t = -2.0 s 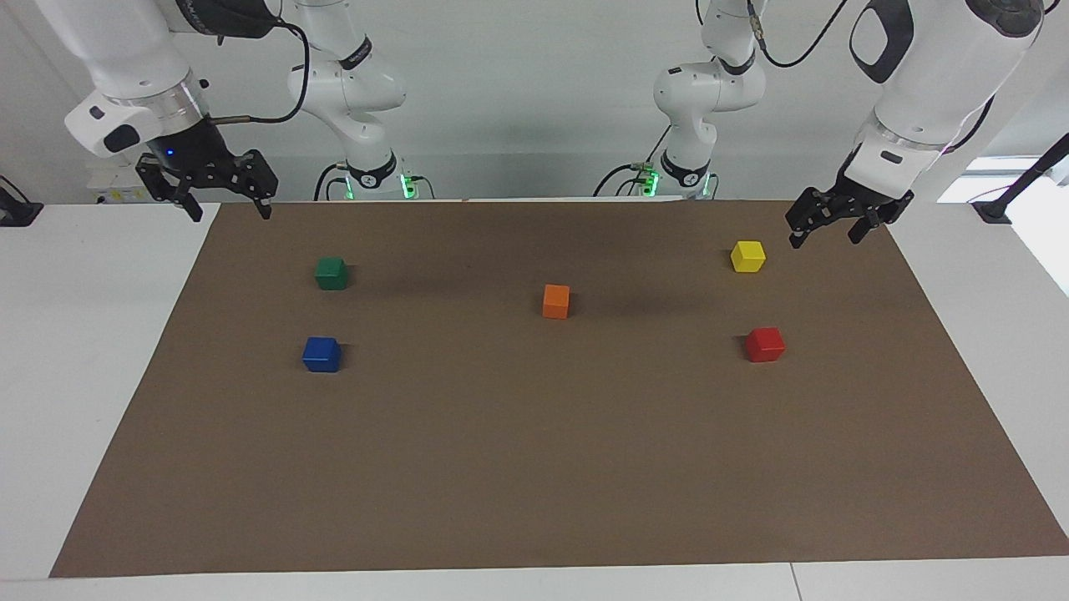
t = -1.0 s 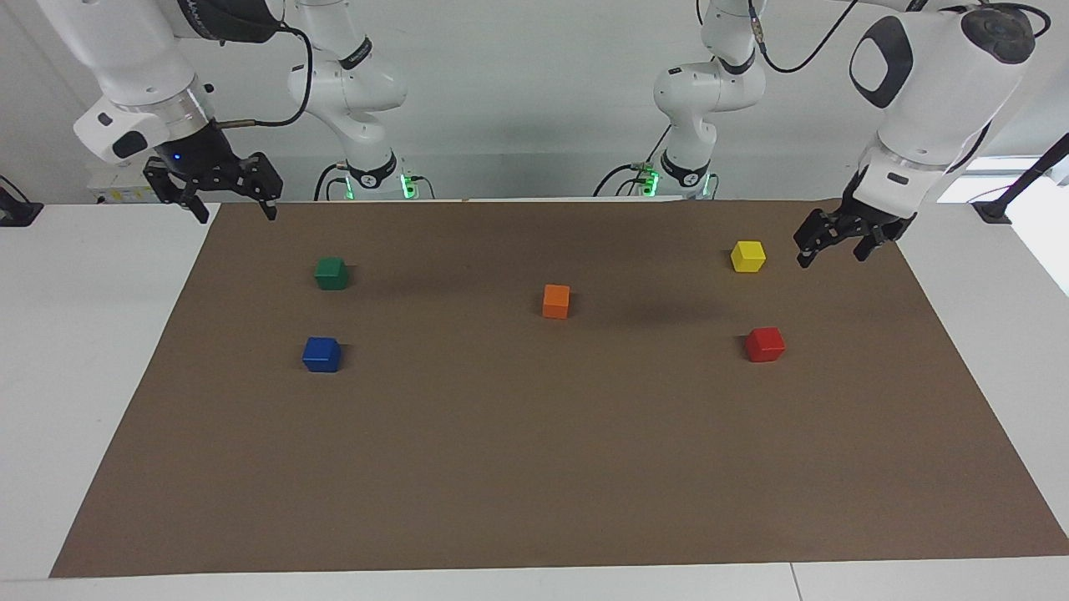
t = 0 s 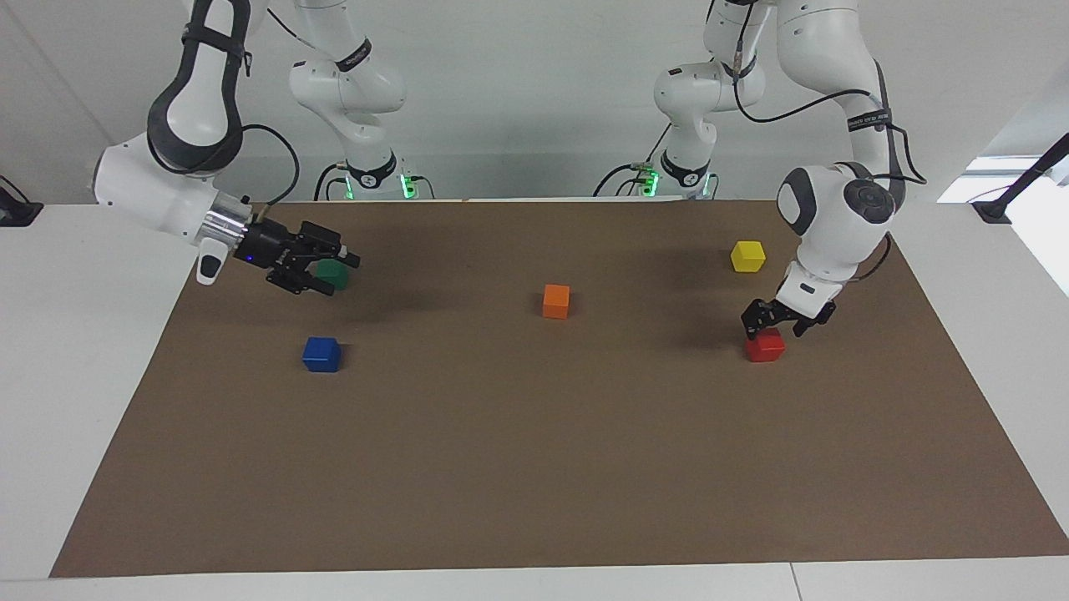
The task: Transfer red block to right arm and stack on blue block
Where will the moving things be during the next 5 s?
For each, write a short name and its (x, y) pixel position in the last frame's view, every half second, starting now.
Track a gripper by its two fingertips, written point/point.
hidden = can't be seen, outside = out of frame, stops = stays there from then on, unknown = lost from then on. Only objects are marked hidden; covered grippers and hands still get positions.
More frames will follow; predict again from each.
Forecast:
red block: (765, 344) (765, 344) (773, 334) (722, 266) (626, 195) (541, 187) (525, 189) (527, 189) (529, 189) (537, 190) (547, 177)
robot's left gripper: (753, 337)/(797, 333) (749, 346)/(792, 342) (760, 337)/(785, 334) (744, 282)/(760, 268) (619, 210)/(622, 188) (527, 197)/(523, 173) (527, 207)/(521, 184) (529, 207)/(521, 184) (539, 213)/(526, 178) (597, 229)/(579, 188) (722, 256)/(721, 222)
robot's right gripper: (334, 290)/(358, 264) (391, 269)/(394, 234) (459, 247)/(437, 212) (513, 215)/(475, 188) (527, 204)/(483, 188) (543, 208)/(502, 195) (551, 201)/(514, 189) (551, 202)/(526, 192) (551, 203)/(527, 193) (560, 210)/(538, 198) (571, 195)/(559, 175)

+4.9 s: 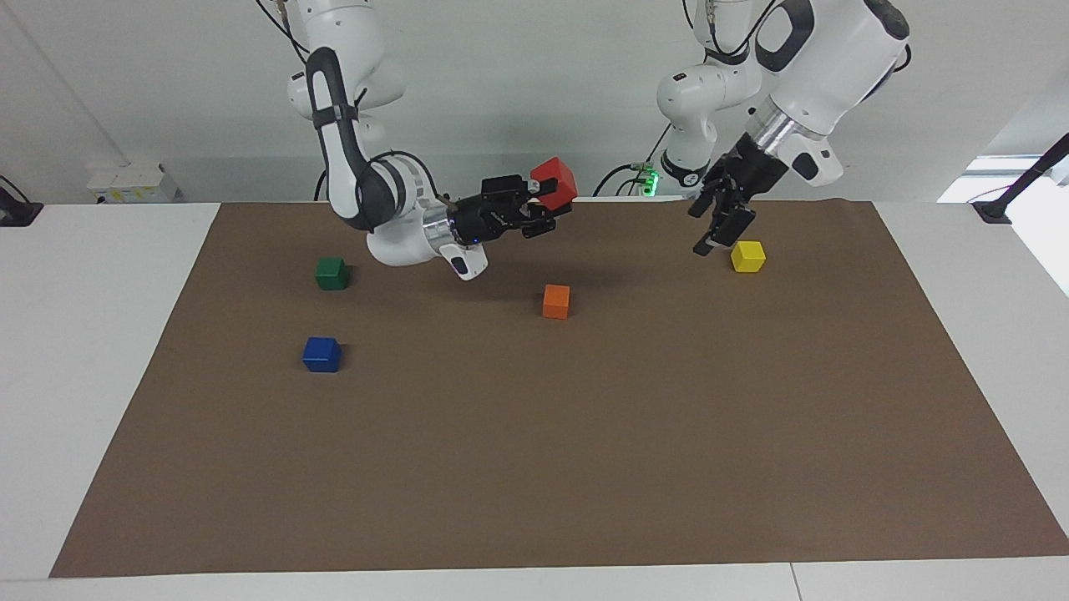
red block: (553, 184) (522, 150) (476, 168) (393, 227) (321, 267) (311, 313) (311, 335) (312, 344) stops
robot's left gripper: (700, 253)/(694, 218) (780, 257)/(796, 229) (805, 251)/(848, 232) (796, 249)/(845, 234) (772, 233)/(823, 222) (780, 249)/(835, 244) (785, 251)/(840, 247) (781, 251)/(836, 247) (782, 251)/(837, 247) (783, 251)/(838, 247) (788, 243)/(844, 239)
robot's right gripper: (572, 202)/(558, 184) (540, 171)/(538, 147) (479, 194)/(494, 175) (388, 246)/(416, 239) (310, 278)/(341, 278) (294, 332)/(323, 336) (296, 349)/(326, 353) (299, 359)/(328, 363) (297, 364)/(325, 369) (286, 359)/(334, 368) (233, 337)/(291, 338)

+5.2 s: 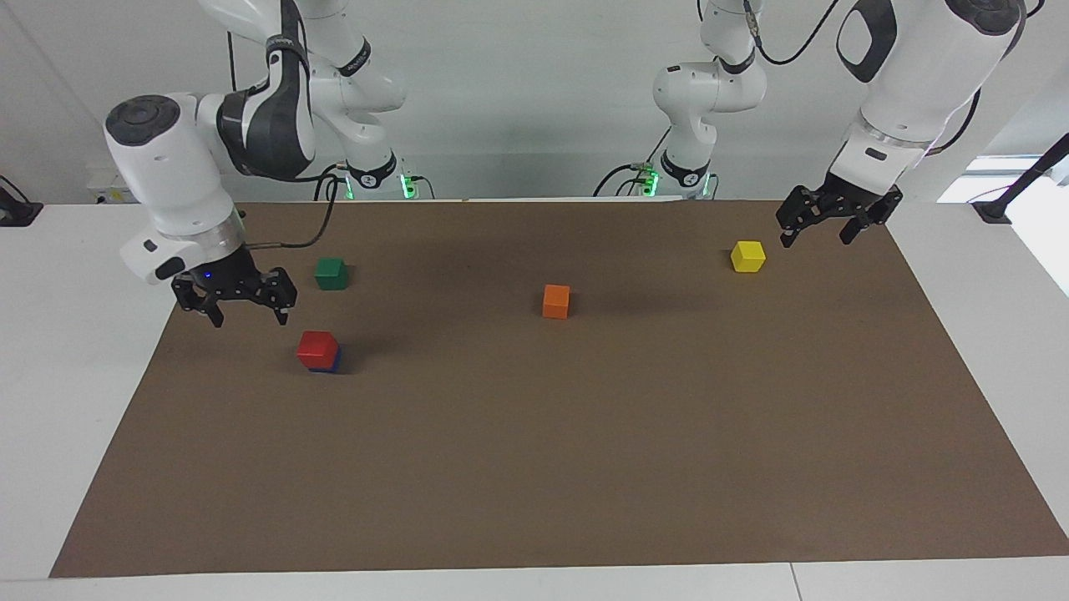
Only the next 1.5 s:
robot's right gripper: (220, 321)/(280, 319) (210, 242)/(273, 239) (202, 194)/(265, 192) (192, 193)/(255, 191)

